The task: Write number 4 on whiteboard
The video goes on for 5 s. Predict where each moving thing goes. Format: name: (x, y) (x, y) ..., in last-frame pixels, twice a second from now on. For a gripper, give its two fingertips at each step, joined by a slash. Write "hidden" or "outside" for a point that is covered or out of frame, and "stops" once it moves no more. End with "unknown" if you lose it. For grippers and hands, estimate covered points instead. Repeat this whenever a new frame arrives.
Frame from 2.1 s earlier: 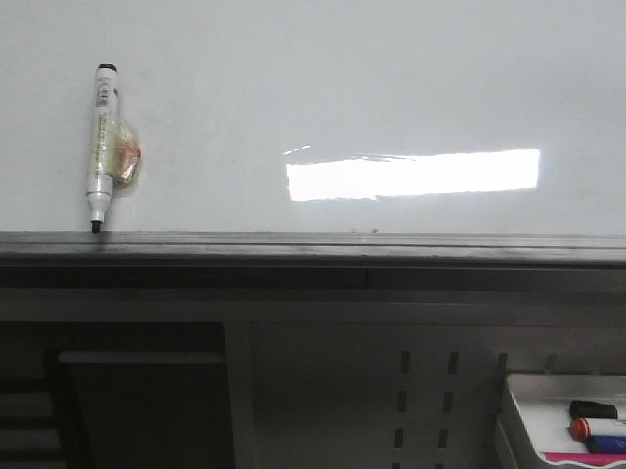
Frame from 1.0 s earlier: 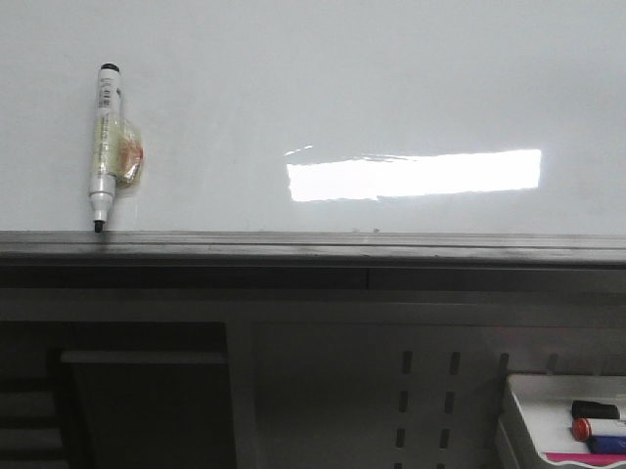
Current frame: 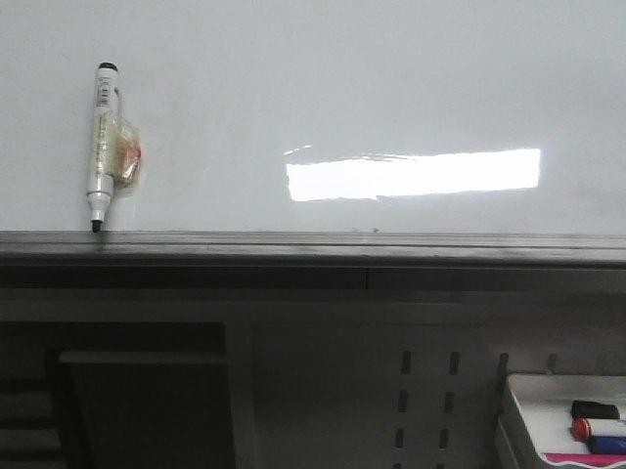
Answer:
white marker with taped red magnet: (106, 148) (106, 148) (106, 148) (106, 148) (115, 134) (126, 117) (137, 101) (199, 73) (205, 69) (212, 67) (229, 54)
left gripper: outside outside outside (98, 147)/(97, 164) (106, 152)/(90, 171) (117, 158)/(82, 179) (128, 164)/(74, 188) (155, 96)/(176, 143) (164, 86)/(186, 137) (142, 69)/(168, 135) (103, 51)/(139, 125)
right gripper: outside outside outside outside outside outside outside (384, 23)/(447, 28) (222, 20)/(320, 24) (229, 30)/(294, 32) (235, 39)/(273, 38)

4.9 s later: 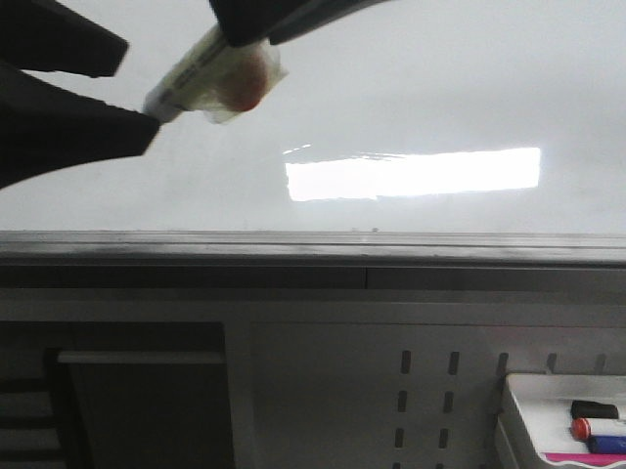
white marker with taped red magnet: (217, 64) (277, 12) (270, 104) (293, 93) (309, 70) (246, 100) (182, 130) (187, 118) (134, 115) (123, 120) (130, 124)
left gripper: (123, 55)/(155, 133) (22, 37)/(75, 94) (22, 37)/(75, 94) (23, 38)/(76, 94) (23, 39)/(76, 96) (94, 88)/(139, 149) (164, 137)/(202, 202) (164, 142)/(197, 183) (146, 100)/(153, 169) (153, 80)/(149, 161) outside
right gripper: (235, 39)/(273, 38) outside (276, 79)/(305, 83) (299, 67)/(328, 71) (314, 46)/(343, 49) (247, 66)/(284, 69) (180, 86)/(225, 89) (182, 78)/(226, 80) (196, 31)/(275, 33) (204, 13)/(297, 13) outside

